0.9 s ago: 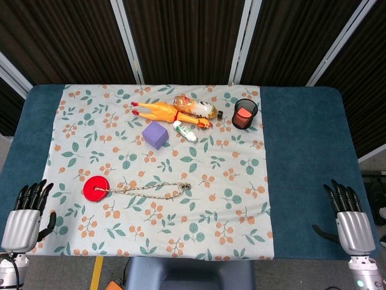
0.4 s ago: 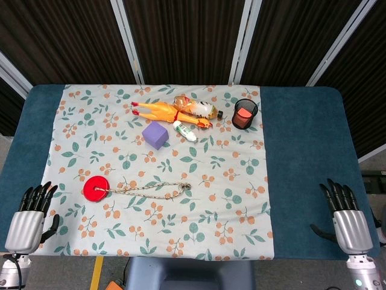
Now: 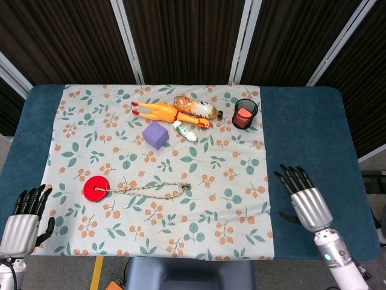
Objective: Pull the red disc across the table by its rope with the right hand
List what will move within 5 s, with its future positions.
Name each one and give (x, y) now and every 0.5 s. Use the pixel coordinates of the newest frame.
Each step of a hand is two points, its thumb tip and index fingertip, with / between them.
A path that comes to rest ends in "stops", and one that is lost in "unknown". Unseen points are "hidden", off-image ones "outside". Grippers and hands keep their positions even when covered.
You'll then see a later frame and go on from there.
red disc with rope: (96, 188) (96, 188) (96, 188) (96, 188) (97, 189) (104, 190) (126, 192) (172, 192) (223, 189) (229, 188) (229, 188)
left robot hand: (52, 218)/(51, 188) (43, 220)/(41, 190) (39, 220)/(36, 190) (34, 221)/(30, 192) (33, 221)/(29, 192) (33, 221)/(29, 192) (36, 221)/(33, 192) (42, 221)/(39, 192) (48, 220)/(47, 192) stops
right robot hand: (280, 213)/(275, 172) (229, 207)/(204, 175) (207, 213)/(182, 185) (192, 207)/(173, 189) (189, 202)/(173, 187) (191, 198)/(178, 178) (210, 194)/(196, 167) (262, 177)/(255, 152) (313, 163)/(312, 138) (300, 158)/(298, 131) (253, 167)/(249, 140)

